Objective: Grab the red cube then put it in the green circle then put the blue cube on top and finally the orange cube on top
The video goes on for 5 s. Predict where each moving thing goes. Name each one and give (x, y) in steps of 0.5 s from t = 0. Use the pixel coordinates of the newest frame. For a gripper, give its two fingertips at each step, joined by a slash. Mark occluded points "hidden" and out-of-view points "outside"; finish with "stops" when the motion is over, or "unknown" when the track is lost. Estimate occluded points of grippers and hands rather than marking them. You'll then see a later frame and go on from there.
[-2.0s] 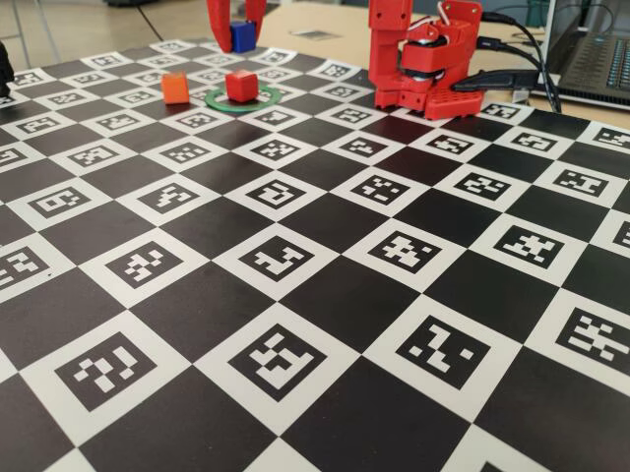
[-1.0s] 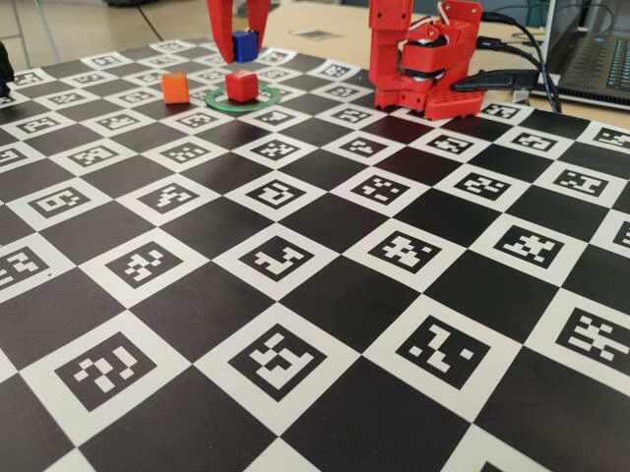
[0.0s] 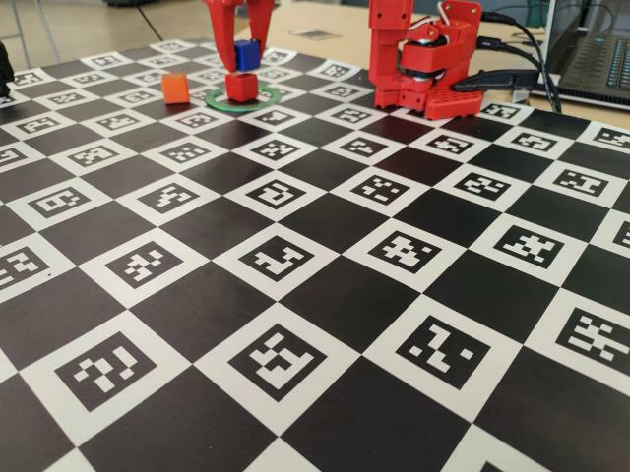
red gripper: (231, 72)/(259, 61) (228, 72)/(256, 62) (229, 74)/(256, 64) (229, 78)/(256, 67) (222, 78)/(256, 67) (214, 78)/(257, 67) (211, 78)/(260, 67) (211, 71)/(263, 61) (191, 35)/(246, 29) outside outside

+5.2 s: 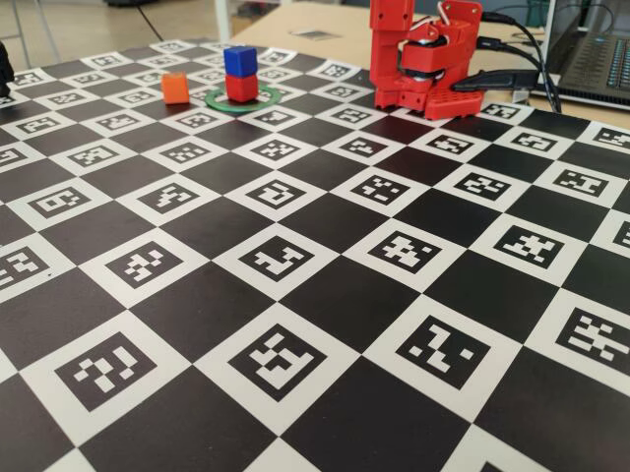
red gripper: outside outside outside (135, 83)/(202, 73) (135, 91)/(201, 82) (135, 100)/(201, 90) (132, 101)/(201, 92) (129, 101)/(200, 93) (128, 103)/(202, 99) (127, 102)/(201, 99) (123, 100)/(198, 99)

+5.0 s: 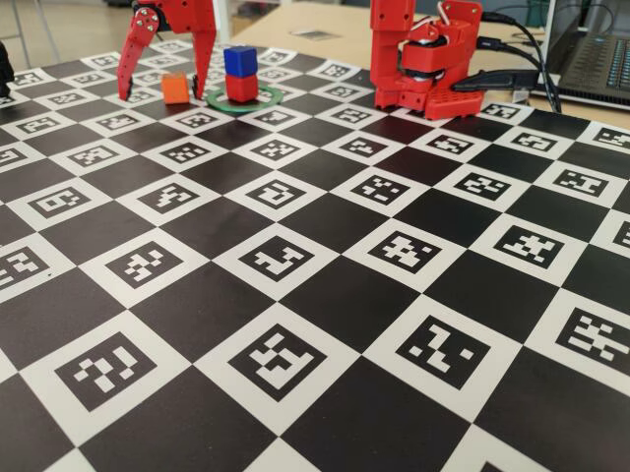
orange cube: (175, 88) (175, 88) (177, 88) (164, 72) (173, 32) hidden hidden hidden hidden (242, 8) (237, 18)
red gripper: (123, 100)/(198, 99) (139, 102)/(199, 98) (160, 101)/(195, 95) (147, 84)/(184, 81) (154, 46)/(191, 41) outside outside outside outside (225, 25)/(254, 16) (221, 34)/(250, 25)

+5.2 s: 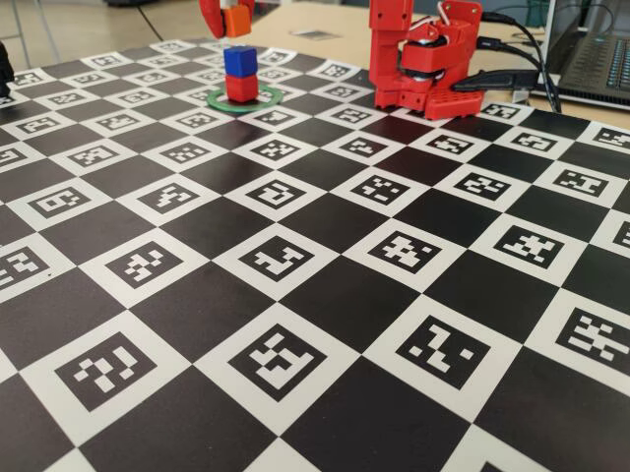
orange cube: (235, 22) (237, 26) (239, 31) stops
red gripper: (219, 38)/(248, 29) (221, 43)/(250, 33) (224, 47)/(252, 37) (225, 51)/(253, 40) (220, 51)/(253, 41) (207, 52)/(253, 42) (196, 46)/(253, 37) (193, 24)/(251, 19) outside outside outside

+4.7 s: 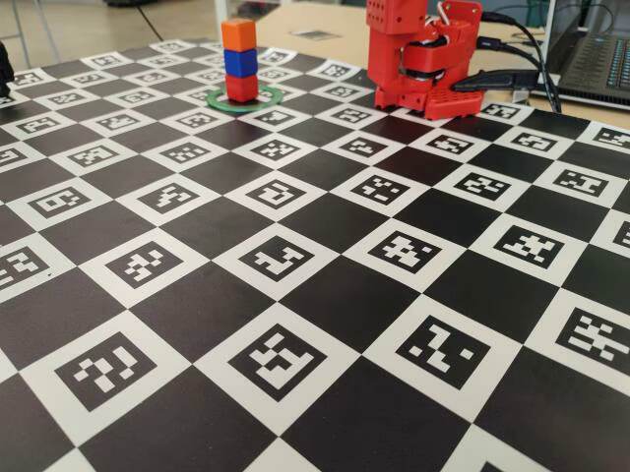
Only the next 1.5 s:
red gripper: outside (263, 38)/(260, 35) (301, 78)/(298, 75) (330, 123)/(325, 121)

